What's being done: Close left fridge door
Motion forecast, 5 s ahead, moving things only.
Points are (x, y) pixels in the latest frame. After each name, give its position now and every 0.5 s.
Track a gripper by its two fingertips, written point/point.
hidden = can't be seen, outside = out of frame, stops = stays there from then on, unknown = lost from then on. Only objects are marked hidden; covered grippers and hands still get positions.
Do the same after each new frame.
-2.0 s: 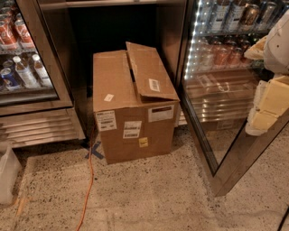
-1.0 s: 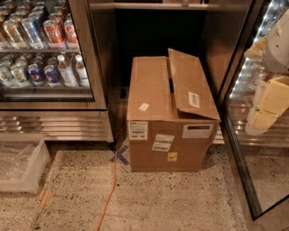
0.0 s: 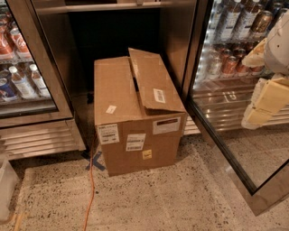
steel-framed glass fridge door: (244, 91) (242, 92) (240, 93) (238, 93) (238, 93) (238, 93) (239, 93) (240, 92) (238, 91) (232, 95) (216, 92)
robot gripper: (243, 62)/(246, 125) (240, 81)/(241, 106) (239, 90)/(241, 99) (234, 97)/(236, 102) (218, 111)/(219, 115) (218, 109)/(220, 114) (221, 106)/(224, 111) (218, 104)/(220, 109) stops

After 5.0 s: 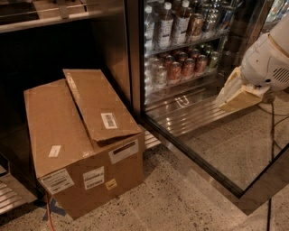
steel-framed glass fridge door: (216, 92) (199, 86) (196, 89) (184, 89) (176, 91) (167, 91) (158, 90) (158, 90) (157, 90) stops
robot gripper: (217, 103)/(219, 108) (219, 104)/(221, 109) (216, 104)/(219, 109) (216, 104)/(219, 109) (217, 104)/(220, 109) (217, 105)/(220, 110) (218, 106)/(220, 111) (217, 107)/(219, 112) (215, 113)/(218, 118) (212, 118)/(215, 123) (211, 117)/(214, 122)

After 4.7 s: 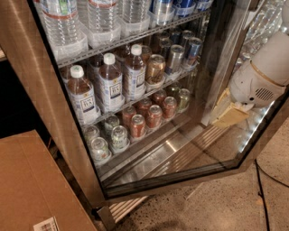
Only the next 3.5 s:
steel-framed glass fridge door: (156, 89) (155, 89) (153, 88) (151, 87) (149, 86) (143, 88) (150, 90) (150, 90)
robot gripper: (211, 120)/(214, 125) (211, 116)/(214, 120) (212, 112)/(215, 117) (213, 108)/(216, 112) (213, 102)/(216, 106) stops

